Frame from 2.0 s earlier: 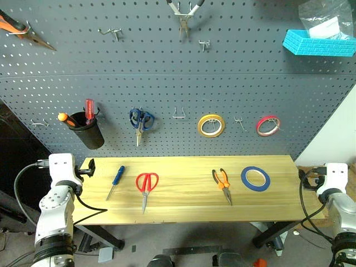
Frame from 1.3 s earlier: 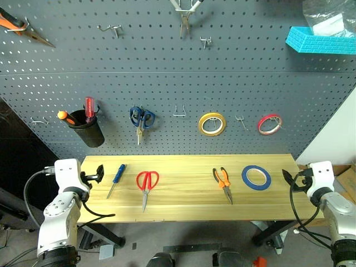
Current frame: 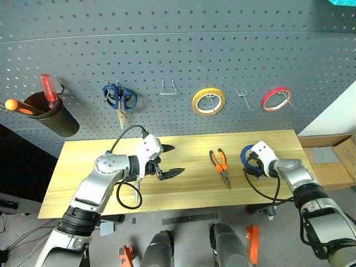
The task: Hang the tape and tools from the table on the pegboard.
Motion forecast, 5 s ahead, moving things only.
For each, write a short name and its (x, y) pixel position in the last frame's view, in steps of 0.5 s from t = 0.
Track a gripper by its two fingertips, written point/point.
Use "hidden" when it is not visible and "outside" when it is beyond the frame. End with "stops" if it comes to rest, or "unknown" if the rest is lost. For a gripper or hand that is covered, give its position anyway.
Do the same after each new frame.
blue tape roll: (255, 159) (258, 146) (261, 133) (253, 112) (245, 104) (237, 101) (233, 100) stops
orange and black pliers: (221, 166) (219, 165) (217, 164) (218, 165) (217, 165) (217, 165) (216, 164) (215, 163) (215, 163) (206, 150) (180, 115)
red-handled scissors: (139, 175) (137, 175) (136, 175) (136, 174) (136, 174) (136, 174) (134, 175) stops
blue screwdriver: (105, 165) (102, 166) (99, 166) (100, 165) (100, 165) (101, 165) (98, 167) stops
left gripper: (175, 147)/(185, 169) (180, 143)/(190, 165) (185, 138)/(195, 162) (183, 131)/(194, 153) (179, 127)/(192, 147) (162, 144)/(170, 166) (160, 149)/(166, 172) (161, 150)/(166, 174) (161, 149)/(167, 172) (147, 143)/(159, 162) (125, 135)/(142, 150)
right gripper: (245, 169)/(261, 166) (245, 158)/(257, 155) (245, 147)/(253, 144) (242, 127)/(248, 124) (232, 118)/(243, 115) (211, 158)/(232, 152) (207, 168)/(227, 162) (205, 166)/(223, 162) (209, 166)/(220, 163) (200, 151)/(212, 148) (171, 115)/(187, 111)

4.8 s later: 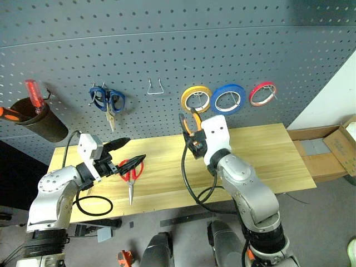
blue tape roll: (228, 99) (236, 102) (243, 103) stops
orange and black pliers: (194, 133) (159, 87) (140, 49) (150, 59) (159, 68) (169, 76) (174, 79) stops
red-handled scissors: (131, 176) (135, 174) (139, 172) (139, 172) (140, 171) (140, 171) (140, 171) (140, 171) (140, 171) (140, 171) (135, 164)
blue screwdriver: (95, 169) (101, 166) (105, 165) stops
left gripper: (131, 139)/(146, 155) (117, 130)/(136, 143) (108, 117)/(131, 130) (111, 113)/(134, 126) (113, 108)/(137, 122) (115, 106)/(139, 120) (118, 108)/(141, 121) (119, 127)/(140, 136) (122, 151)/(140, 156) (125, 174)/(140, 176) (127, 173)/(135, 174)
right gripper: (185, 132)/(201, 129) (150, 91)/(167, 85) (130, 55)/(149, 47) (139, 61)/(159, 54) (148, 68)/(169, 60) (157, 73)/(177, 65) (164, 63)/(195, 52) (166, 78)/(202, 63) (171, 119)/(197, 101) (175, 160)/(193, 140) (178, 165)/(194, 142)

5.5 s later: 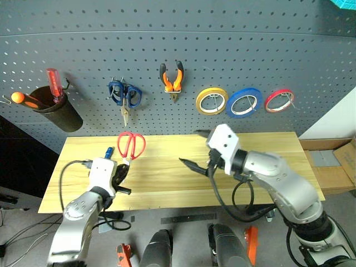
blue tape roll: (244, 103) (247, 104) (247, 104) (246, 104) (243, 101) (241, 97) (240, 92) stops
orange and black pliers: (172, 80) (177, 81) (177, 81) (176, 81) (172, 79) (166, 74) (161, 69) (162, 67) (164, 69) stops
red-handled scissors: (128, 154) (113, 119) (122, 108) (126, 106) (119, 103) (112, 101) (105, 98) (106, 96) (108, 96) stops
blue screwdriver: (105, 164) (108, 162) (108, 162) (107, 163) (104, 163) (100, 162) (98, 159) (96, 161) (94, 162) (92, 159) (92, 159)
left gripper: (123, 164)/(128, 165) (109, 132)/(116, 134) (117, 121)/(123, 124) (120, 122)/(135, 129) (102, 136)/(124, 142) (81, 158)/(104, 158) (89, 154)/(102, 154) (91, 155)/(100, 155) (90, 157)/(99, 156) (88, 153)/(97, 152) (88, 153)/(97, 152)
right gripper: (179, 159)/(194, 132) (186, 142)/(204, 114) (189, 138)/(207, 111) (187, 137)/(206, 110) (174, 148)/(192, 126) (156, 163)/(172, 148) (154, 158)/(171, 142) (158, 148)/(176, 127) (161, 141)/(179, 115) (158, 141)/(176, 113) (158, 140)/(175, 113)

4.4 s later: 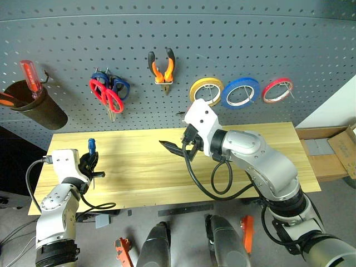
blue tape roll: (240, 93) (241, 94) (241, 94) (239, 94) (248, 100) (245, 106) (239, 108) stops
orange and black pliers: (162, 70) (163, 70) (163, 71) (163, 71) (177, 74) (177, 84) (172, 90) stops
red-handled scissors: (107, 98) (108, 98) (108, 98) (109, 98) (123, 96) (131, 104) (125, 111) (122, 111) (123, 110) (125, 109) (127, 109)
blue screwdriver: (92, 159) (92, 159) (92, 159) (92, 159) (106, 133) (124, 96) (111, 73) (68, 63) (49, 62) (49, 67) (42, 70)
left gripper: (88, 153)/(97, 152) (88, 153)/(97, 152) (88, 153)/(97, 152) (88, 153)/(97, 152) (103, 128)/(112, 129) (122, 88)/(133, 93) (108, 65)/(121, 69) (62, 58)/(77, 60) (42, 58)/(57, 59) (42, 63)/(56, 64) (34, 65)/(48, 65)
right gripper: (159, 141)/(176, 113) (158, 140)/(175, 113) (158, 140)/(175, 113) (158, 140)/(175, 113) (165, 145)/(178, 115) (170, 155)/(178, 120) (171, 162)/(177, 125) (165, 153)/(171, 115) (156, 143)/(164, 104) (150, 141)/(158, 101) (141, 135)/(151, 97)

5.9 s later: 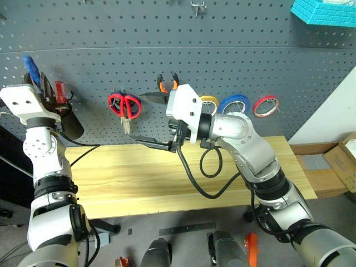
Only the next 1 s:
blue screwdriver: (37, 80) (53, 107) (60, 112)
left gripper: (28, 73)/(42, 72) (58, 63)/(90, 71) (118, 81)/(149, 97)
right gripper: (128, 136)/(138, 96) (150, 133)/(162, 96) (184, 142)/(199, 111)

